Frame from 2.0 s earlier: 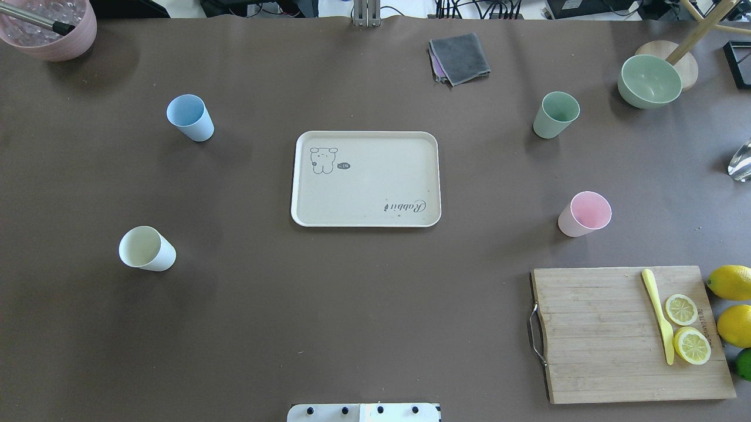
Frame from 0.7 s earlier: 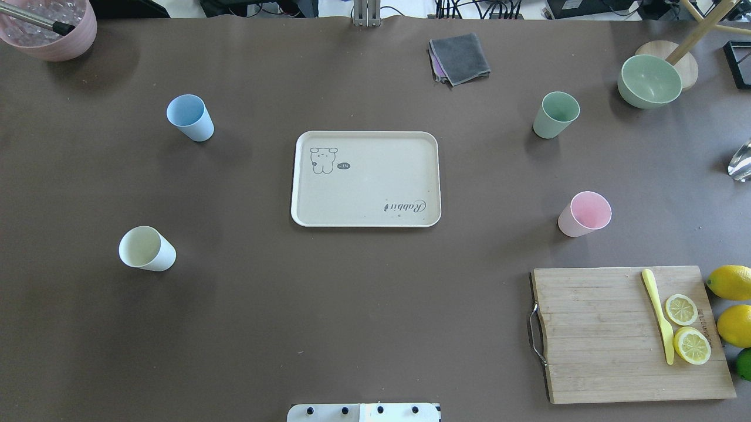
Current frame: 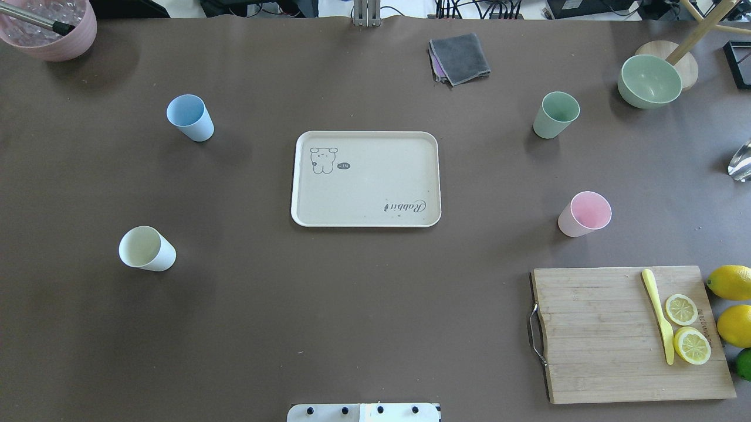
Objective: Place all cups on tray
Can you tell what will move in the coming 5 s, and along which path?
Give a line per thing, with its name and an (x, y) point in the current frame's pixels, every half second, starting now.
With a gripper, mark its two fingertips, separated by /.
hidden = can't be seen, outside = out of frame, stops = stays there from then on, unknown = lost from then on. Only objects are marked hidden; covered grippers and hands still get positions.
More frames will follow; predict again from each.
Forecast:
pink cup: (584, 215) (584, 215) (584, 215) (584, 215) (584, 215) (584, 215) (584, 214) (580, 213) (549, 194) (473, 175) (438, 172)
cream cup: (147, 249) (147, 249) (147, 249) (147, 249) (147, 249) (147, 249) (147, 249) (147, 249) (147, 249) (147, 249) (175, 233)
robot's left gripper: outside outside outside outside outside outside outside outside (34, 184)/(74, 184) (90, 224)/(127, 230) (112, 239)/(143, 246)
robot's right gripper: outside outside outside (678, 165)/(715, 165) (611, 195)/(650, 197) (600, 206)/(635, 208) (594, 211)/(624, 212) (592, 216)/(594, 216) (548, 189)/(550, 189) (470, 170)/(471, 170) (445, 178)/(446, 178)

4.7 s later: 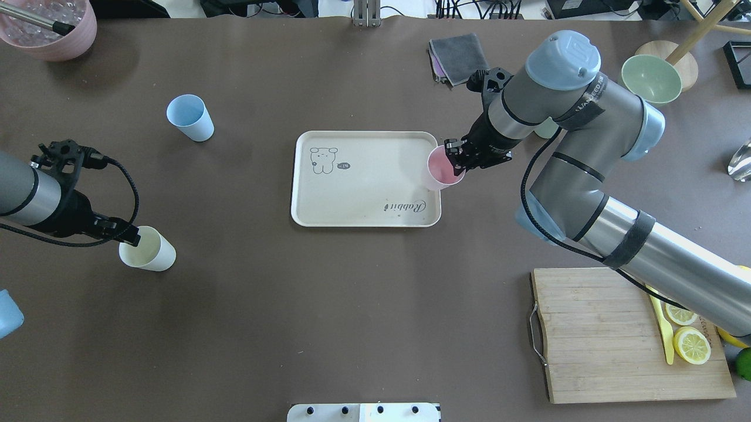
pink cup: (442, 168) (435, 174) (427, 180) (420, 187) stops
cream cup: (147, 249) (190, 225) (232, 201) (275, 177) (301, 163) (311, 170) stops
green cup: (556, 115) (556, 115) (556, 115) (556, 115) (556, 115) (556, 115) (556, 115) (556, 115) (553, 116) (535, 115) (469, 117)
robot's left gripper: (100, 232)/(135, 239) (117, 240)/(144, 247) (166, 226)/(167, 227) (251, 179)/(252, 180) (288, 162)/(289, 162) (292, 166)/(305, 166) (278, 161)/(320, 160) (258, 138)/(300, 137) (192, 101)/(234, 105) (135, 92)/(175, 100) (144, 105)/(182, 112)
robot's right gripper: (458, 172)/(459, 172) (439, 182)/(441, 182) (434, 188)/(436, 188) (432, 177)/(455, 180) (478, 123)/(519, 131) (555, 93)/(595, 97) (575, 98)/(614, 102) (561, 116)/(600, 120) (566, 126)/(587, 128) (552, 112)/(554, 112) (478, 120)/(479, 120)

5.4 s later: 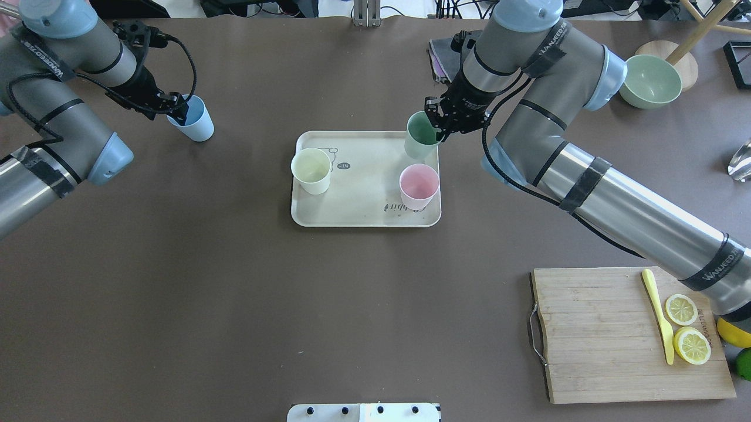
green cup: (424, 135) (410, 147) stops
blue cup: (190, 117) (205, 111) (283, 118) (324, 135) (331, 141) stops
robot's left gripper: (154, 116)/(185, 122) (198, 107)/(199, 107) (275, 114)/(276, 114) (314, 135)/(315, 135) (290, 116)/(311, 116) (166, 83)/(206, 84) (12, 60)/(53, 72) outside outside outside outside
robot's right gripper: (439, 138)/(441, 138) (424, 152)/(425, 152) (424, 132)/(448, 137) (434, 122)/(474, 130) (443, 117)/(483, 126) (515, 92)/(555, 101) (650, 89)/(689, 92) (749, 89)/outside outside stops

